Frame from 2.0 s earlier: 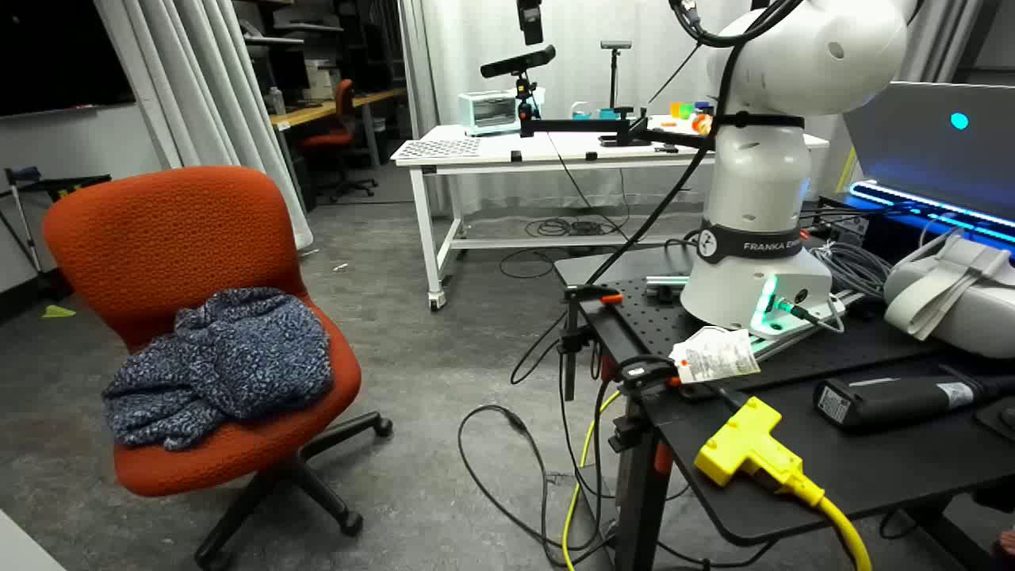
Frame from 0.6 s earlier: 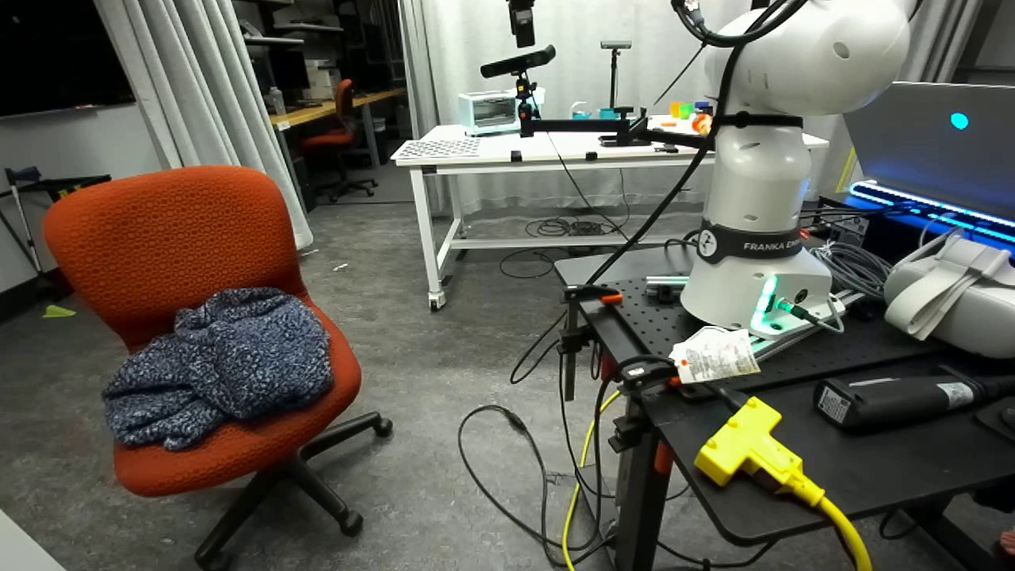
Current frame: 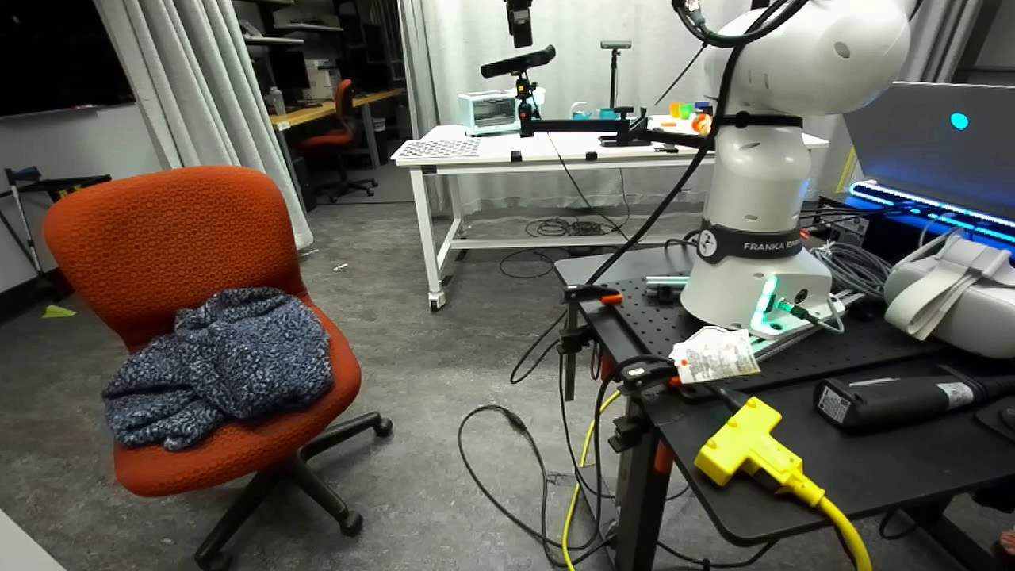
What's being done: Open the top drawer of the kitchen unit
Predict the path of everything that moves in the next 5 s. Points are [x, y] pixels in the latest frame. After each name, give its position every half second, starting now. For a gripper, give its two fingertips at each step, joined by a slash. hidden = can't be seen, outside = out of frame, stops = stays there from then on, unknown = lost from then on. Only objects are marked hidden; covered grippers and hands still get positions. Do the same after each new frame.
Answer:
gripper: [516, 32]/[522, 44] [512, 32]/[516, 44] [506, 37]/[510, 47] [506, 37]/[510, 47] [507, 37]/[510, 47] [503, 37]/[506, 48] [517, 41]/[524, 53] [531, 40]/[543, 56] [526, 40]/[539, 56] [512, 35]/[522, 52] [390, 1]/[385, 14]

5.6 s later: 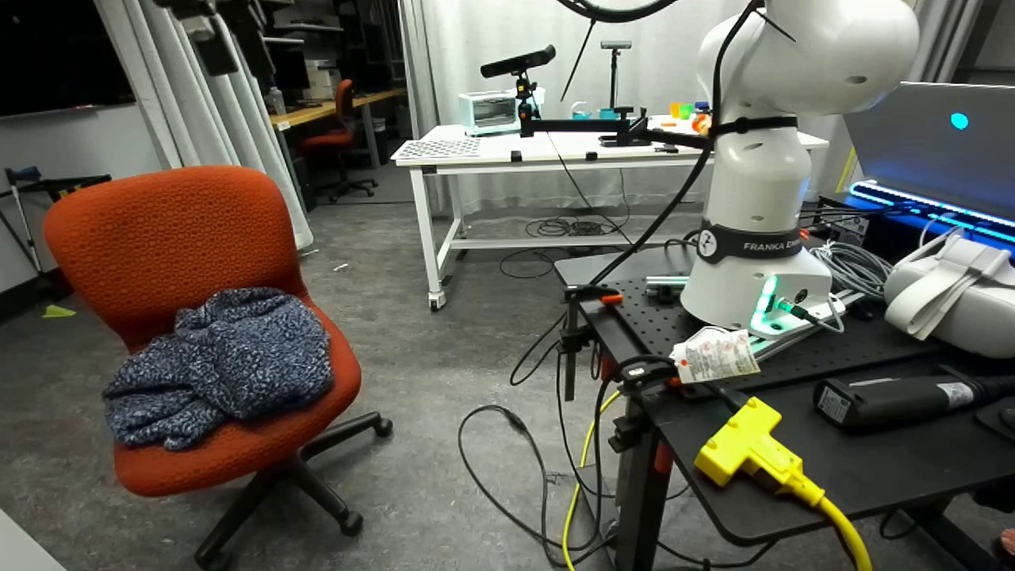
gripper: [264, 75]/[228, 76] [268, 109]/[234, 114] [254, 144]/[217, 155] [267, 272]/[231, 302] [304, 317]/[278, 352] [279, 361]/[239, 402] [247, 469]/[192, 530] [234, 529]/outside [244, 566]/outside outside outside

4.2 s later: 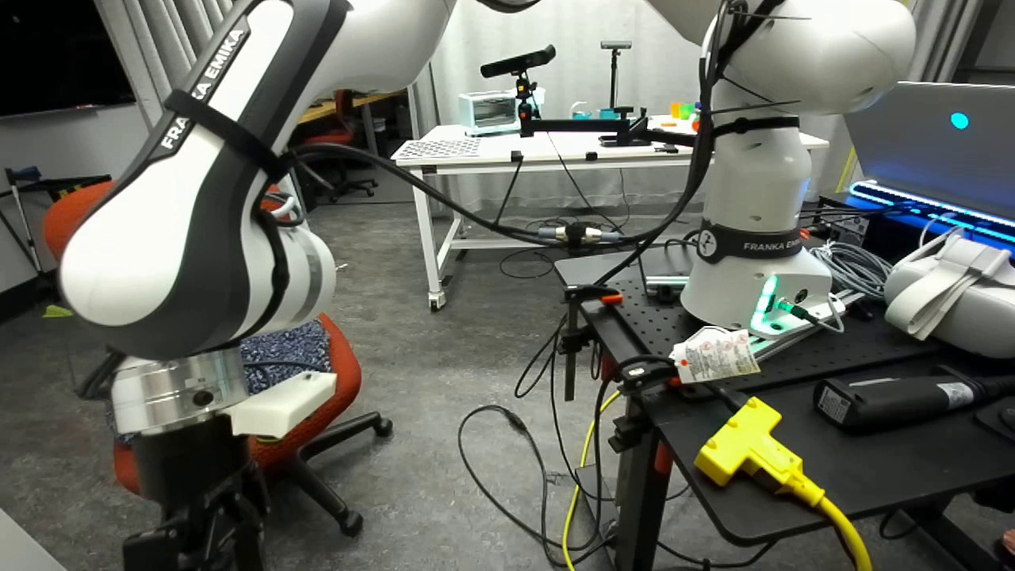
white drawer with wooden front: hidden hidden hidden hidden [264, 540] [270, 533] [276, 527] [279, 523] [279, 523] [280, 523] [288, 512]
gripper: outside outside outside [287, 566]/outside [325, 488]/[293, 539] [339, 424]/[307, 463] [318, 369]/[287, 401] [240, 397]/[218, 417] [234, 487]/[234, 488] [250, 538]/[250, 538] [263, 511]/[263, 512]

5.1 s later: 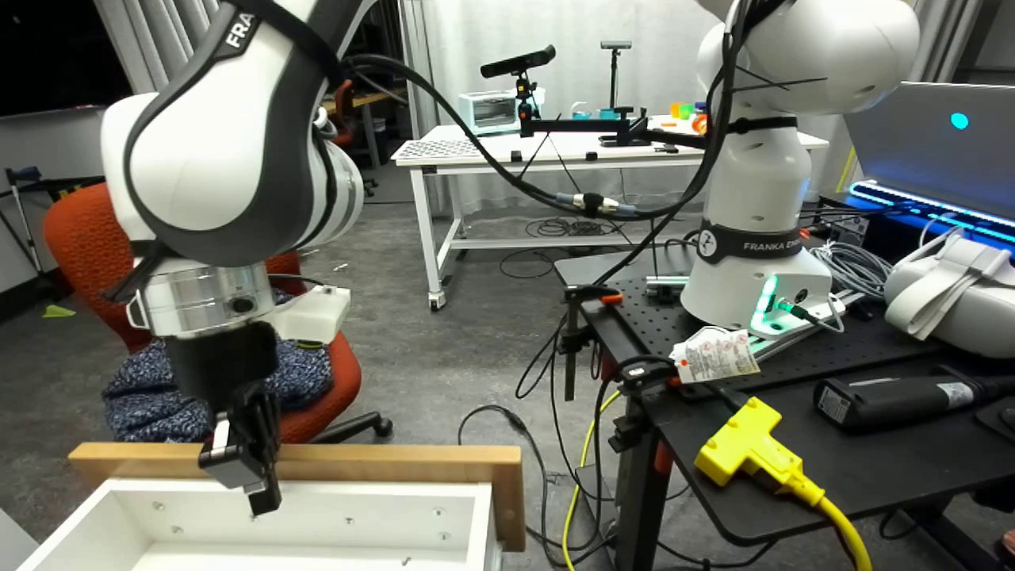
white drawer with wooden front: [289, 511] [304, 485] [317, 463] [321, 457] stops
gripper: [269, 507]/[269, 507] [311, 441]/[311, 442] [369, 372]/[369, 373] [404, 335]/[404, 335] [428, 311]/[428, 311] [444, 296]/[444, 297] [435, 306]/[435, 307] [394, 261]/[394, 261] [350, 214]/[350, 215] [286, 230]/[286, 230] [277, 252]/[277, 253]

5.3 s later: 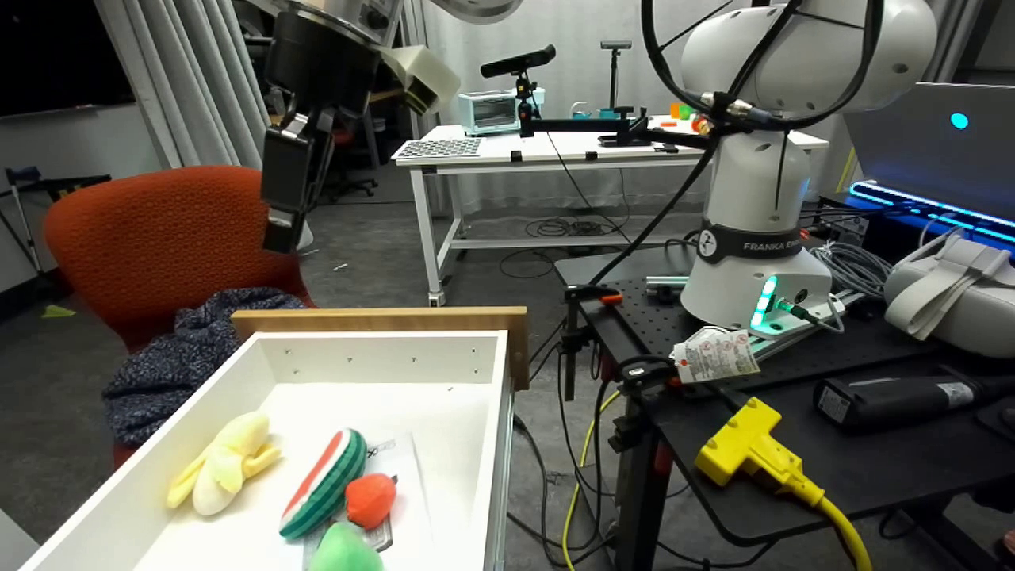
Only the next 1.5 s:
gripper: [283, 242]/[275, 250] [293, 224]/[274, 241] stops

